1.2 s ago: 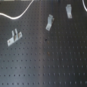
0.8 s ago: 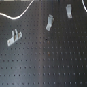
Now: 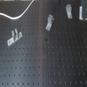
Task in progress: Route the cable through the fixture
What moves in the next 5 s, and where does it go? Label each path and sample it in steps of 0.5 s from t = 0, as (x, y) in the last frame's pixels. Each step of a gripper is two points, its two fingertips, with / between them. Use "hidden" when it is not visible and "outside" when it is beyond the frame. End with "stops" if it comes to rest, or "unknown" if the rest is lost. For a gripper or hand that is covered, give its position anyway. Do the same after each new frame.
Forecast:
white cable: (25, 12) (30, 6) (45, 2) (58, 1) (59, 2) (59, 3) (58, 4) (58, 5) (58, 5) (58, 5) (59, 6)
robot gripper: outside (69, 2)/(69, 0) (67, 4)/(67, 2) (65, 6)/(65, 3) (65, 6)/(65, 4) (65, 8)/(65, 5) (65, 9)/(65, 7) (64, 10)/(64, 7) (64, 11)/(65, 8) (65, 11)/(65, 8) (65, 12)/(65, 9)

